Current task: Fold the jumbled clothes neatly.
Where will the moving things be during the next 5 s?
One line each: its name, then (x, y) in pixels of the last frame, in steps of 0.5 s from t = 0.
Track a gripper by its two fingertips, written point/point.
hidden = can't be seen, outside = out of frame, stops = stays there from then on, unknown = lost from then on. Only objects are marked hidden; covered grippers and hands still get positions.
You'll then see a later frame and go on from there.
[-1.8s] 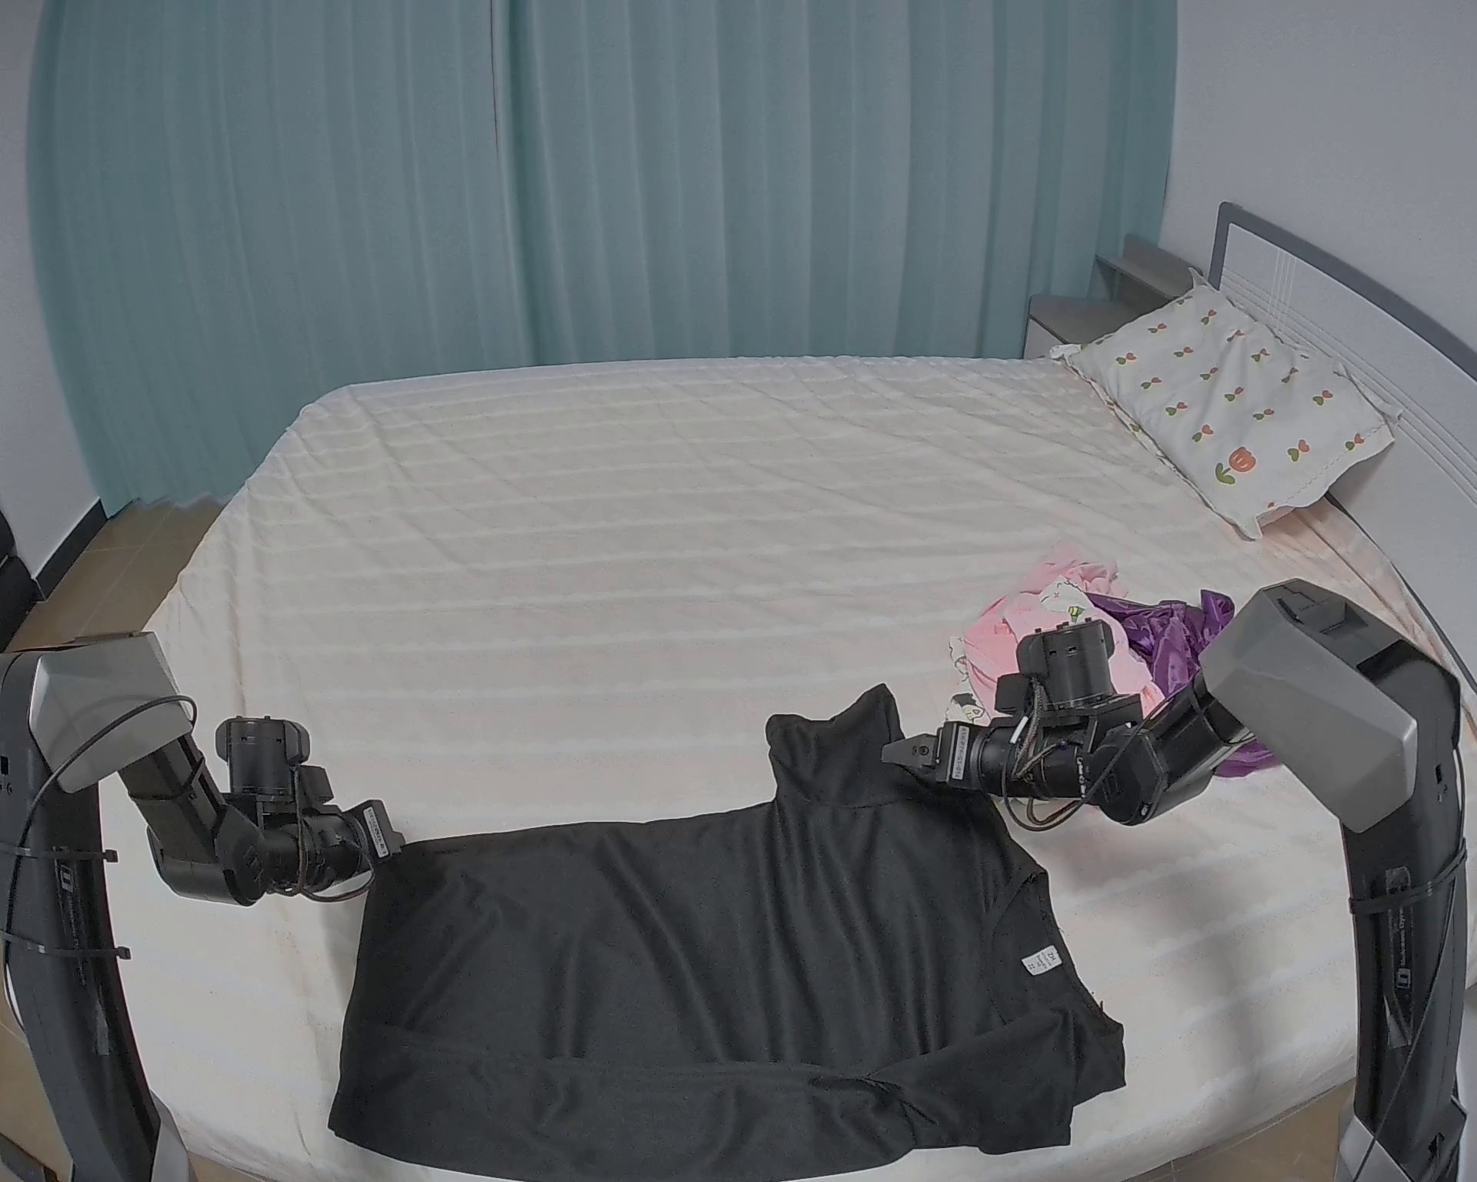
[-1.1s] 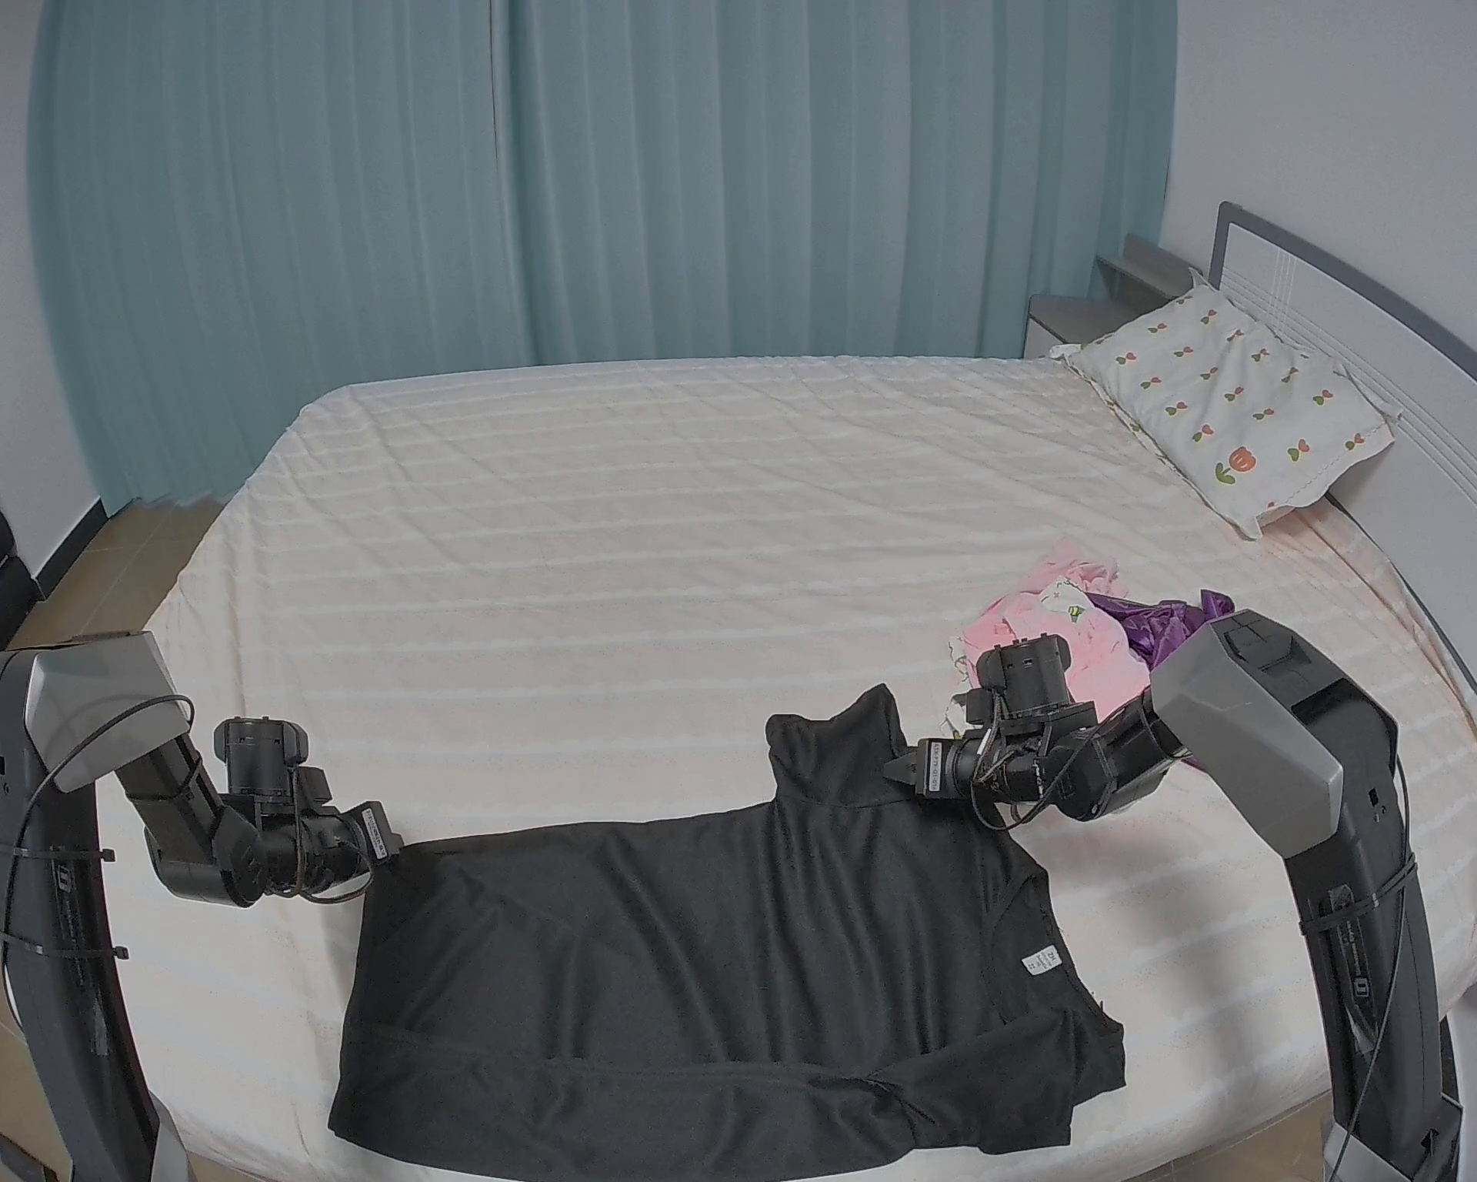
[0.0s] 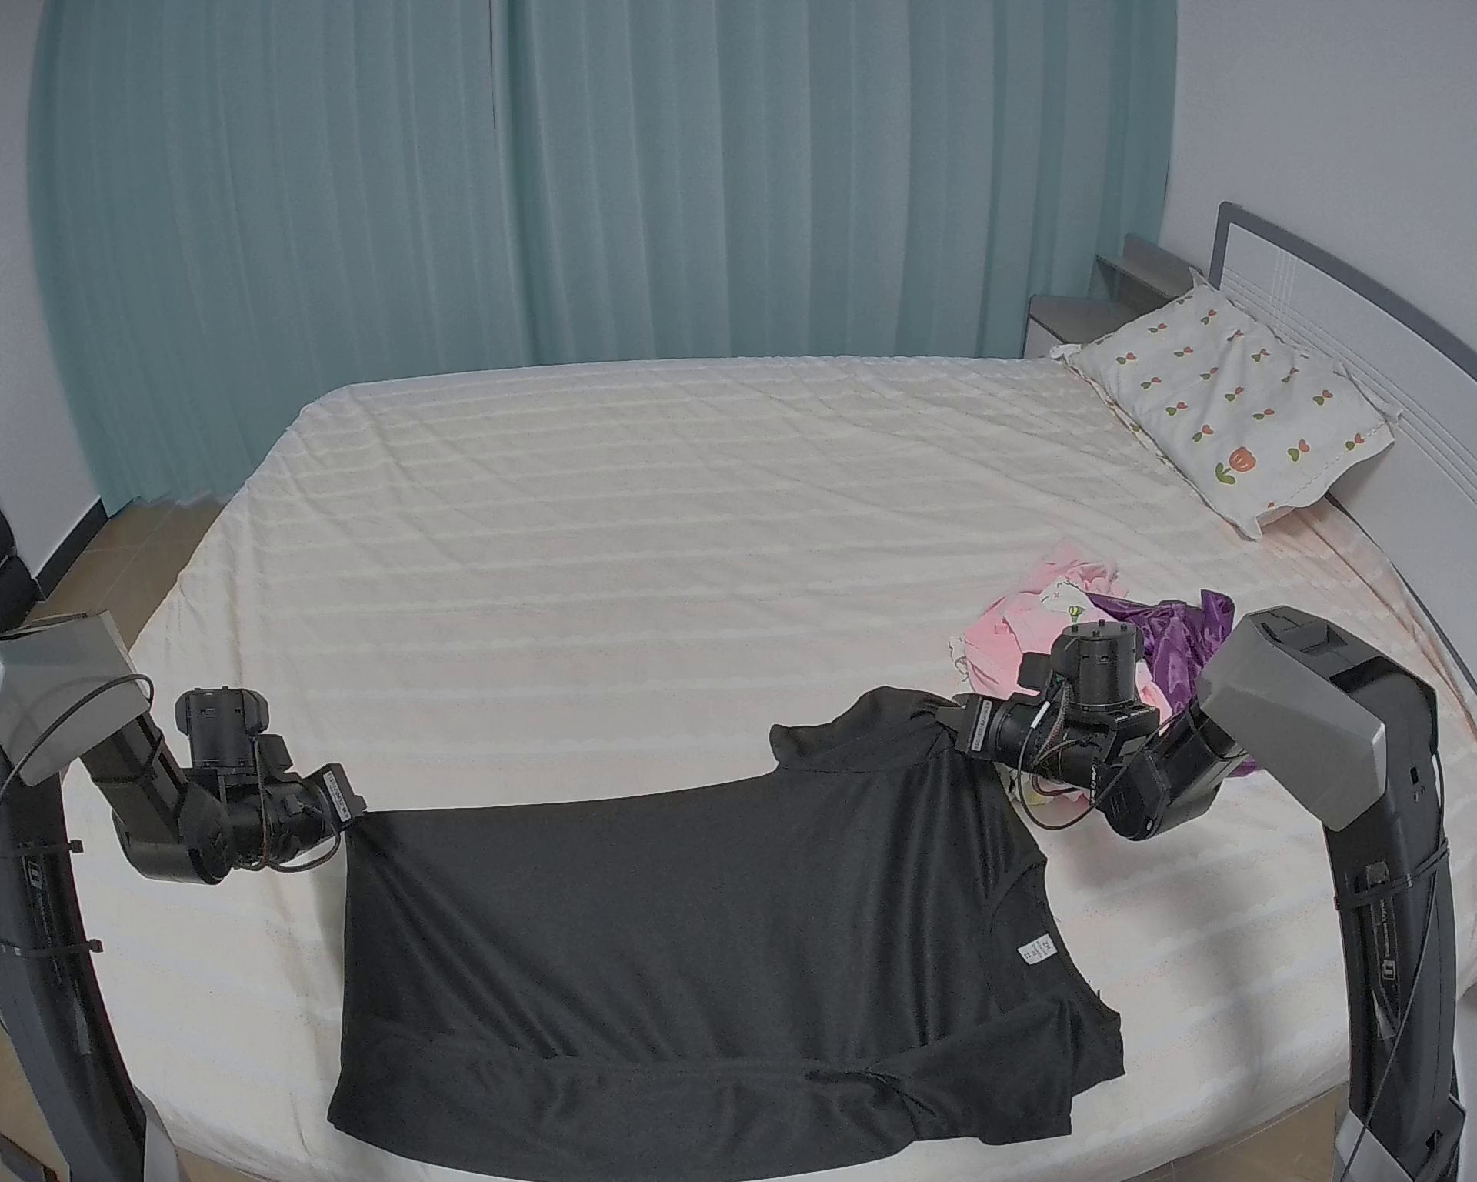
black T-shirt: (725, 960) (730, 985) (735, 1010) (737, 1028) (732, 1037) stops
robot's left gripper: (357, 807)/(361, 804) (347, 804)/(352, 801) (343, 845)/(349, 843) (346, 929)/(352, 929) (352, 976)/(359, 976) (317, 1001)/(400, 1001) (317, 949)/(379, 899) (322, 949)/(384, 899) (325, 958)/(387, 908) (320, 932)/(384, 882) (352, 926)/(423, 882)
robot's right gripper: (947, 710)/(951, 711) (965, 713)/(969, 714) (997, 784)/(1001, 785) (1025, 917)/(1029, 916) (1033, 970)/(1039, 968) (1011, 959)/(1078, 948) (969, 937)/(1037, 930) (1012, 960)/(1016, 959) (1042, 980)/(1045, 979) (1009, 970)/(1079, 964) (1008, 953)/(1075, 955)

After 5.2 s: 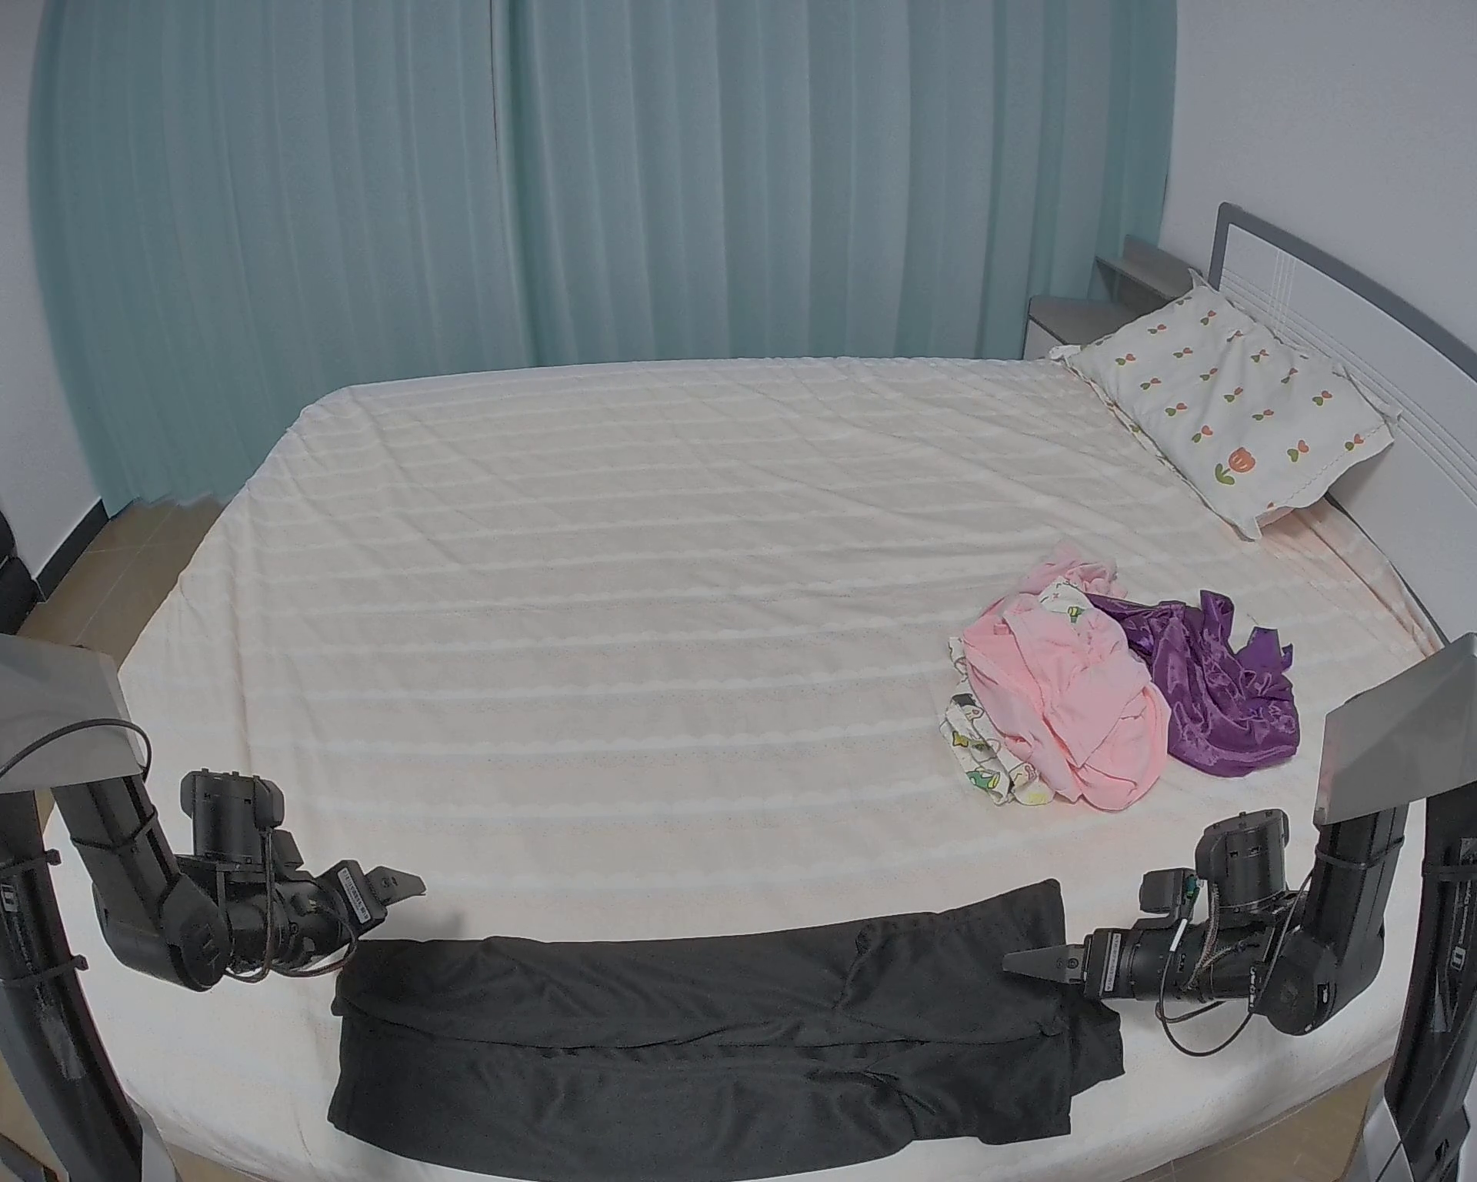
black T-shirt: (732, 1041) (732, 1041) (728, 1020) (727, 998) (727, 976) (727, 953) stops
robot's left gripper: (349, 933)/(420, 888) (311, 949)/(394, 913) (326, 951)/(410, 915) (326, 951)/(411, 914) (344, 954)/(421, 898) (360, 940)/(430, 880) (385, 907)/(389, 903) (384, 900)/(388, 896) (378, 905)/(382, 901) (347, 934)/(410, 876) (345, 920)/(395, 870)
robot's right gripper: (1008, 957)/(1075, 960) (1013, 958)/(1079, 965) (1013, 952)/(1078, 960) (1016, 944)/(1080, 953) (1025, 908)/(1086, 927) (1016, 890)/(1077, 915) (998, 889)/(1062, 922) (973, 909)/(1042, 942) (966, 903)/(1035, 938) stops

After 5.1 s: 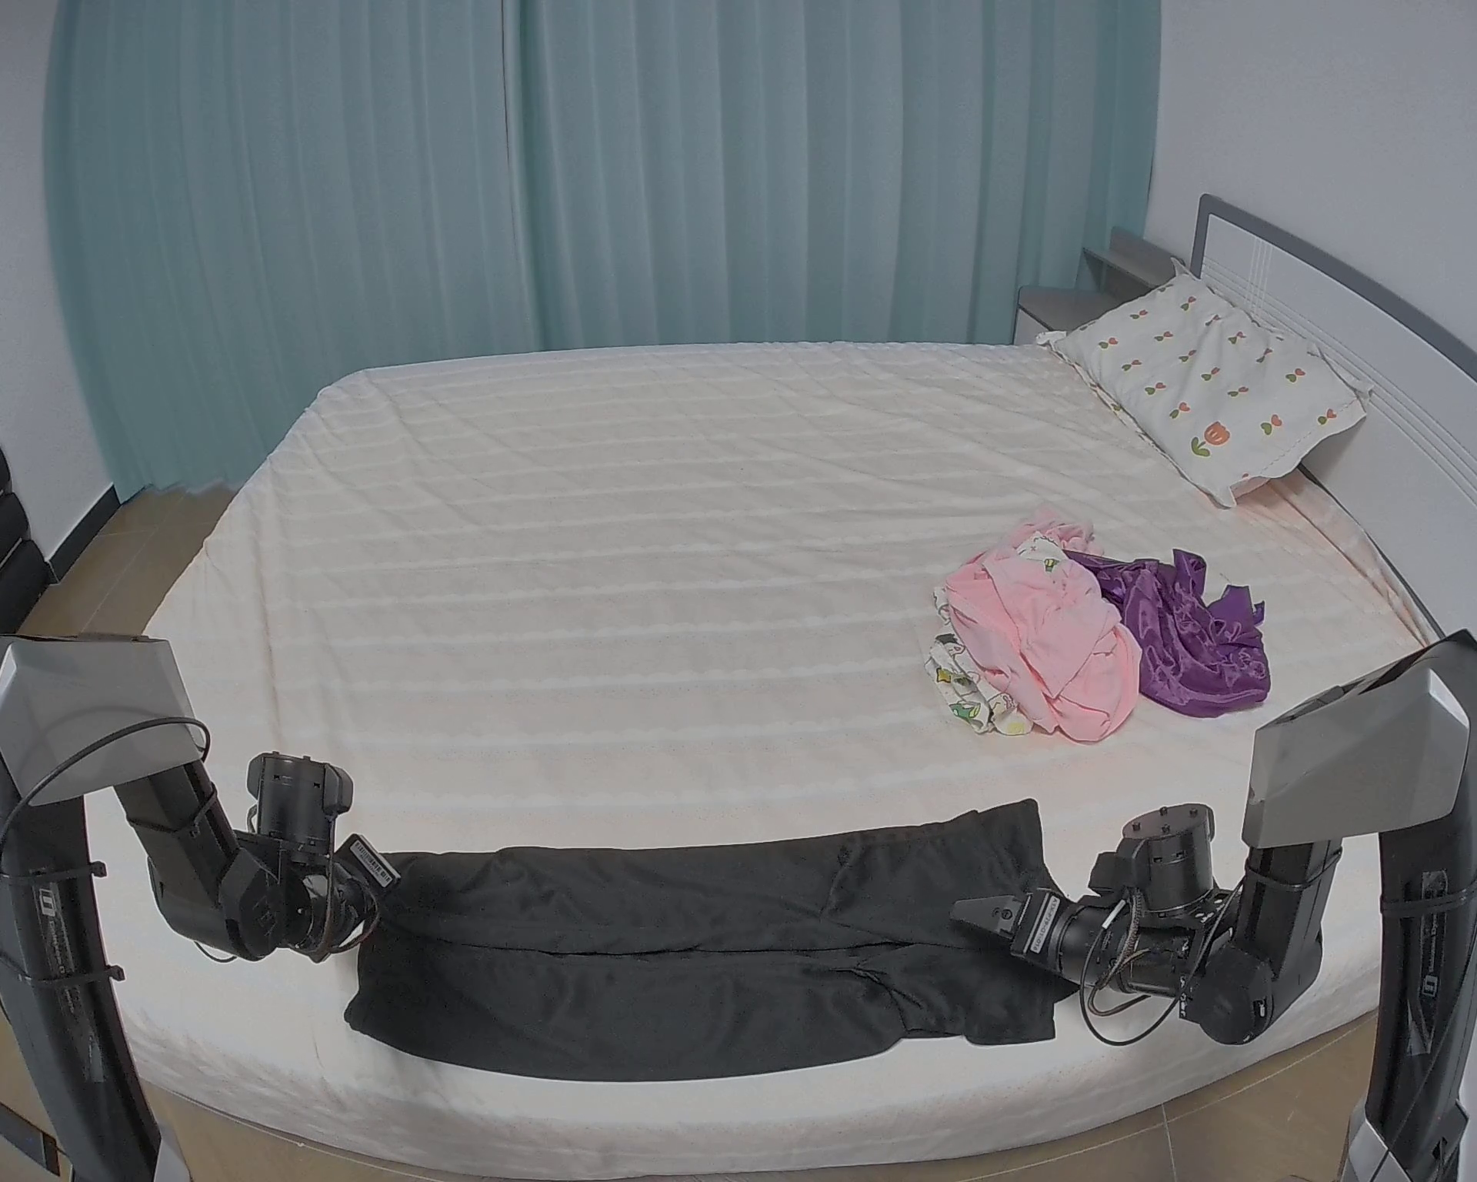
black T-shirt: (727, 949) (727, 949) (727, 949) (719, 932) (715, 922) (714, 918) (720, 928) (725, 937) stops
robot's left gripper: (355, 908)/(381, 882) (361, 888)/(366, 883) (358, 877)/(363, 872) (355, 821)/(360, 816) (356, 766)/(360, 760) (335, 780)/(339, 775) (331, 748)/(335, 743) (332, 774)/(335, 769) (354, 875)/(358, 870) (350, 942)/(402, 911) (312, 940)/(388, 889)
robot's right gripper: (959, 906)/(1029, 941) (961, 874)/(1031, 914) (996, 909)/(1000, 911) (1018, 810)/(1022, 813) (1020, 729)/(1023, 732) (1024, 741)/(1028, 743) (1007, 678)/(1011, 680) (1010, 738)/(1013, 739) (1020, 842)/(1024, 843) (1012, 898)/(1033, 898) (1012, 848)/(1087, 854)

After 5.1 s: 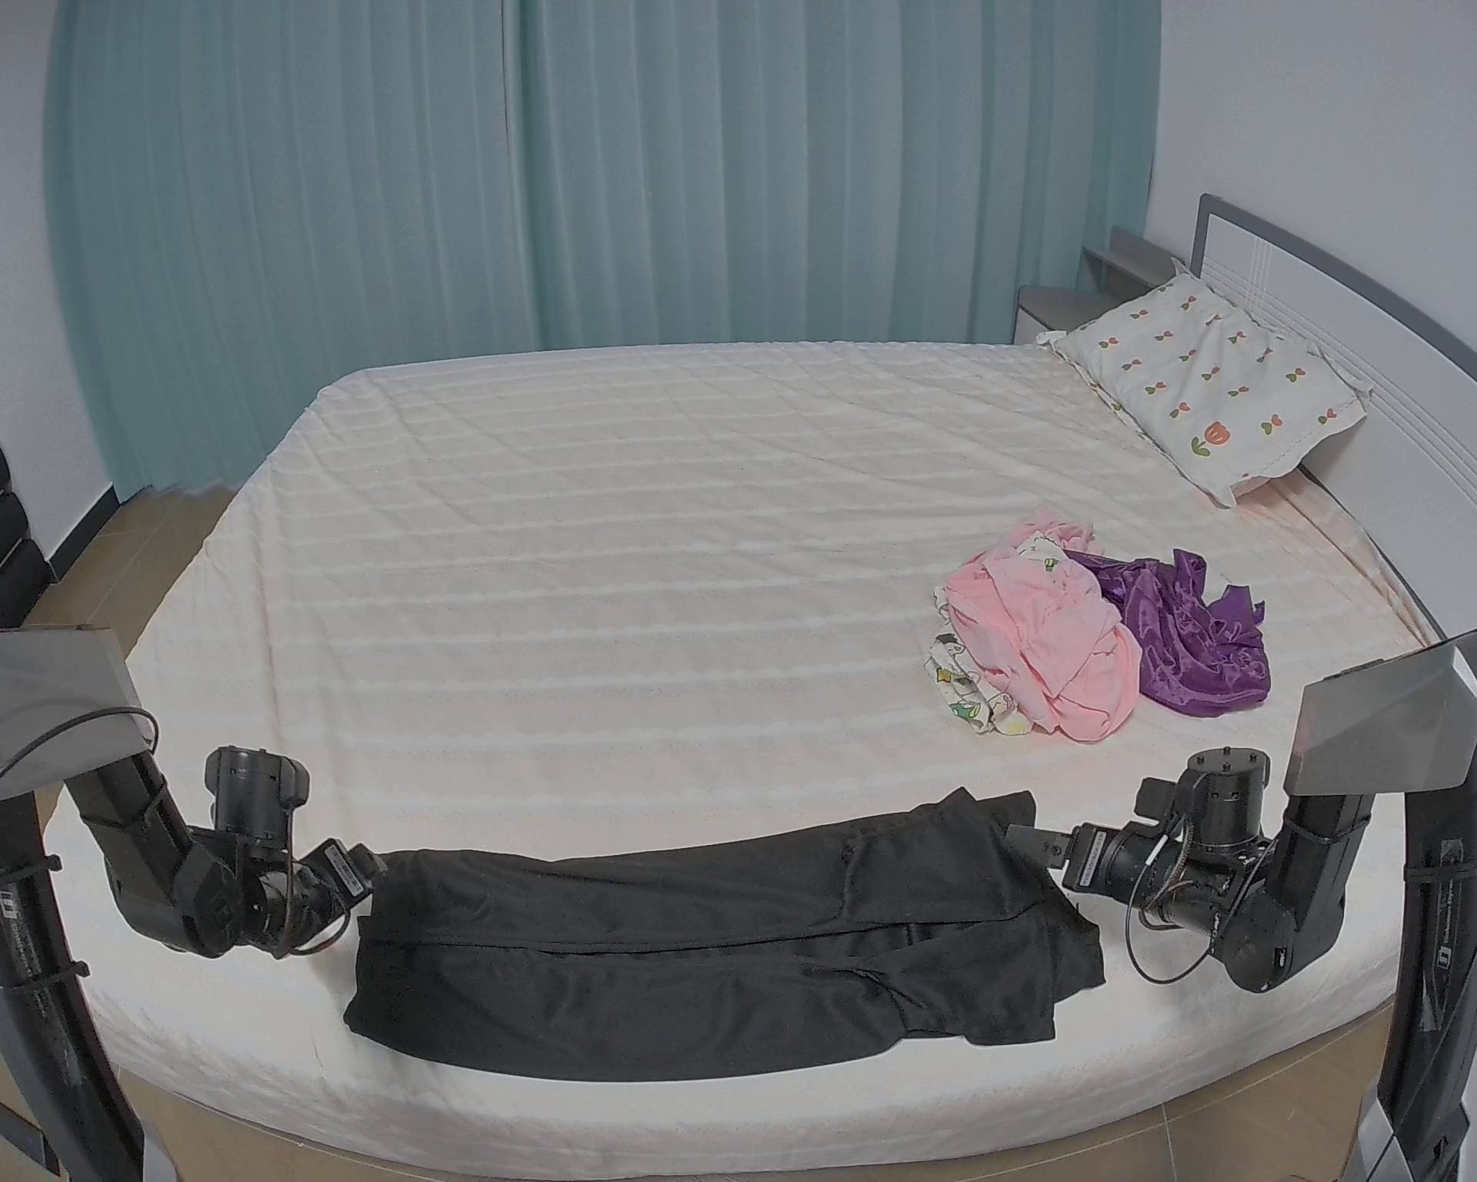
black T-shirt: (732, 947) (732, 947) (732, 947) (732, 947) (729, 945) (718, 935) (719, 911) (720, 887) (722, 856) stops
robot's left gripper: (305, 925)/(379, 870) (318, 855)/(382, 785) (337, 870)/(398, 802) (362, 875)/(412, 824) (370, 856)/(373, 853) (357, 832)/(361, 826) (333, 875)/(383, 799) (333, 915)/(395, 848) (344, 941)/(415, 887) (374, 927)/(403, 908) (372, 957)/(377, 954)
robot's right gripper: (1013, 830)/(1086, 842) (965, 821)/(1032, 841) (998, 849)/(1003, 851) (975, 835)/(1040, 859) (985, 843)/(1049, 869) (989, 846)/(1053, 872) (1004, 841)/(1068, 870) (1011, 846)/(1075, 875) stops

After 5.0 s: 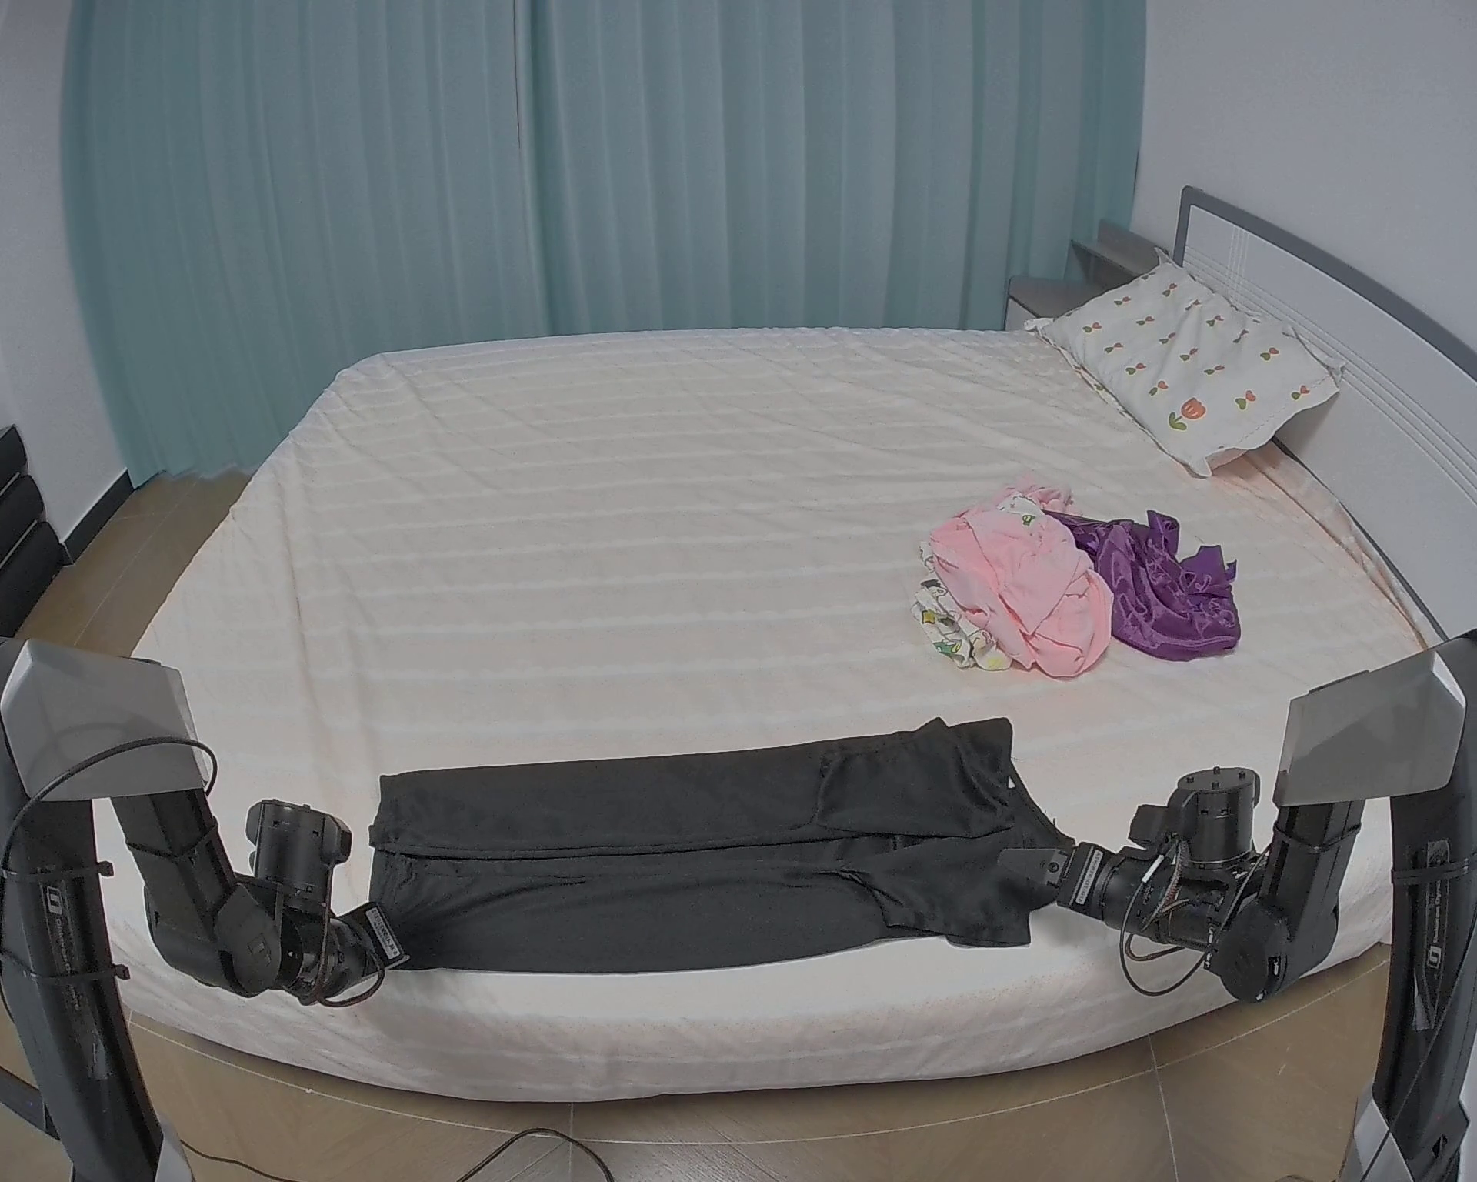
black T-shirt: (715, 856) (715, 856) (715, 856) (715, 856) (715, 854) (714, 855) (715, 857) (716, 878) (718, 903) stops
robot's left gripper: (372, 957)/(377, 954) (334, 969)/(414, 927) (332, 949)/(409, 900) (331, 949)/(407, 900) (328, 948)/(404, 898) (312, 934)/(384, 881) (314, 906)/(383, 848) (330, 885)/(394, 821) (348, 883)/(421, 837) (362, 889)/(438, 852) (370, 895)/(446, 864)
robot's right gripper: (1005, 854)/(1069, 881) (993, 861)/(1057, 891) (973, 894)/(1040, 922) (1001, 910)/(1005, 911) (1038, 879)/(1042, 881) (1038, 894)/(1055, 900) (1035, 828)/(1092, 870) stops

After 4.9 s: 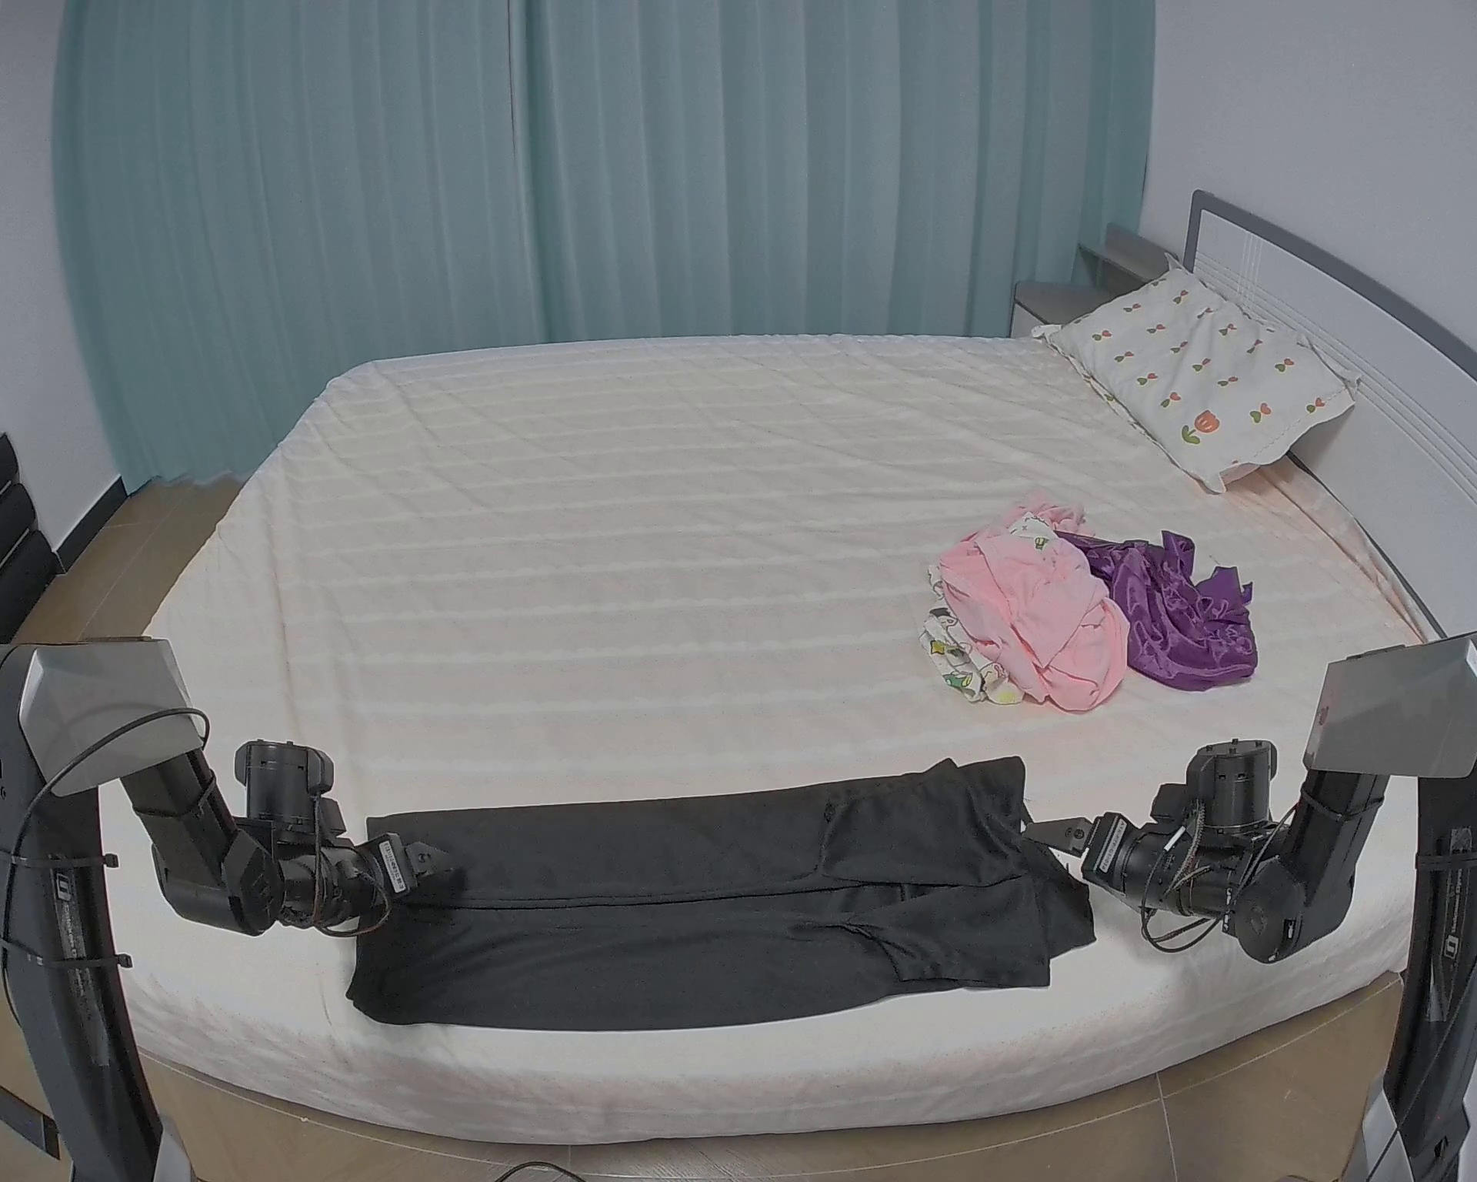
black T-shirt: (718, 903) (720, 903) (698, 906) (672, 909) (656, 912) (660, 911) (641, 909) (586, 907) (508, 904) (460, 907) (452, 912)
robot's left gripper: (369, 894)/(445, 862) (402, 889)/(408, 887) (367, 876)/(372, 874) (319, 866)/(324, 864) (265, 850)/(269, 846) (330, 845)/(336, 842) (417, 834)/(423, 831) (521, 828)/(529, 824) (578, 823)/(585, 820) (552, 848)/(591, 830) (499, 847)/(593, 787)

